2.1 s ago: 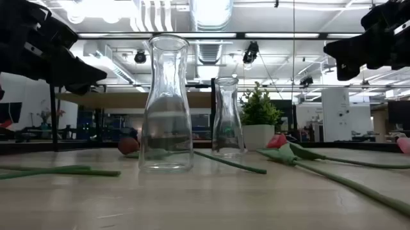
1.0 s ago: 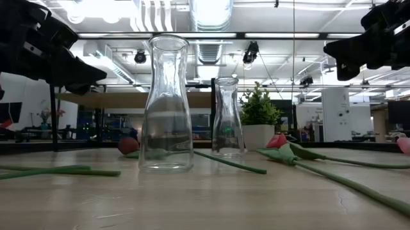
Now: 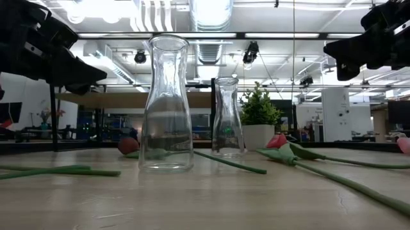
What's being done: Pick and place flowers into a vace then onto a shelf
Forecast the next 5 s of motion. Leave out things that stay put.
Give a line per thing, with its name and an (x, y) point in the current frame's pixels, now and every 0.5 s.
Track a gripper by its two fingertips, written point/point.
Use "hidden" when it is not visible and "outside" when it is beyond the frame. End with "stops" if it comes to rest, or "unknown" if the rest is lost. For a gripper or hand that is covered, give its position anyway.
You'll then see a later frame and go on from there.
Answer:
robot's right gripper: (325, 48)/(324, 49) (325, 48)/(324, 49) (325, 48)/(324, 49) (325, 48)/(324, 49) (325, 45)/(324, 46) outside outside/(303, 12) (310, 21)/(309, 43) (359, 70)/(366, 87) outside outside

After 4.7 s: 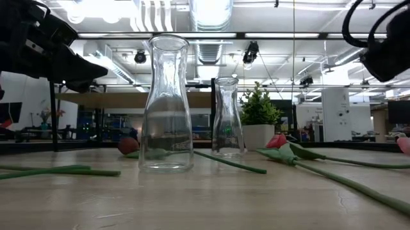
pale pink tulip: (405, 146) (407, 143) (409, 143) (400, 149) (365, 111) (336, 83) (314, 64) (295, 49) (280, 44) (262, 38) (247, 33)
robot's right gripper: outside outside outside outside (372, 120)/(372, 120) (321, 73)/(321, 73) (298, 50)/(298, 50) (277, 26)/(277, 26) (264, 6)/(264, 6) outside outside

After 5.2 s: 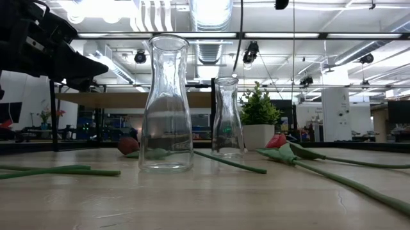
pale pink tulip: (242, 31) (231, 38) (224, 47) (218, 57) (213, 65) (222, 70) (231, 69) (229, 67) (226, 67) stops
robot's right gripper: outside outside (216, 23)/(216, 23) (208, 46)/(208, 46) (207, 48)/(207, 48) (212, 51)/(217, 57) (235, 45)/(239, 54) (243, 55)/(247, 68) (277, 87)/(283, 99) (296, 95)/(301, 105) (301, 125)/(306, 129)

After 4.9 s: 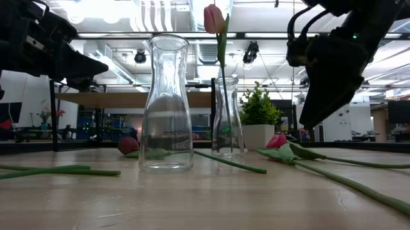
red-orange tulip with curved stem: (329, 158) (329, 158) (329, 158) (328, 157) (326, 155) (323, 148) (312, 121) (302, 93) (296, 84) (291, 79) (286, 61)
robot's right gripper: (301, 123)/(306, 127) (299, 127)/(305, 130) (302, 153)/(308, 148) (304, 160)/(309, 156) (313, 157)/(314, 156) (328, 148)/(328, 148) (317, 127)/(317, 127) (289, 85)/(289, 85) (284, 85)/(284, 85) (275, 72)/(275, 72) (269, 50)/(269, 50)

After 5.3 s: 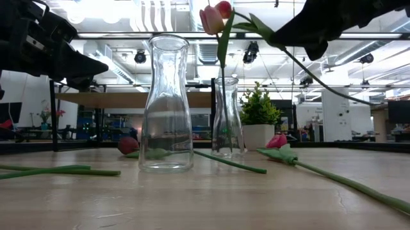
red-orange tulip with curved stem: (284, 50) (281, 38) (278, 27) (262, 21) (239, 20) (223, 25) (217, 32) (217, 42) (222, 51) (223, 58) (223, 66)
robot's right gripper: (271, 40)/(271, 40) (269, 31)/(269, 31) (263, 7)/(263, 7) outside outside outside (215, 0)/(216, 0) (214, 16)/(214, 17) (219, 34)/(219, 34) (217, 45)/(217, 45) (216, 46)/(220, 51)

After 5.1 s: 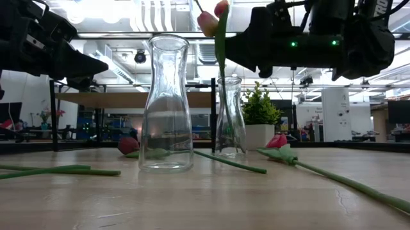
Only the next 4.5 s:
robot's right gripper: (216, 46)/(221, 53) (230, 43)/(235, 51) (249, 48)/(252, 61) (264, 62)/(266, 80) (266, 79)/(270, 98) (265, 92)/(273, 104) (267, 111)/(278, 120) (268, 117)/(281, 126) (269, 124)/(283, 132) (278, 130)/(294, 134)

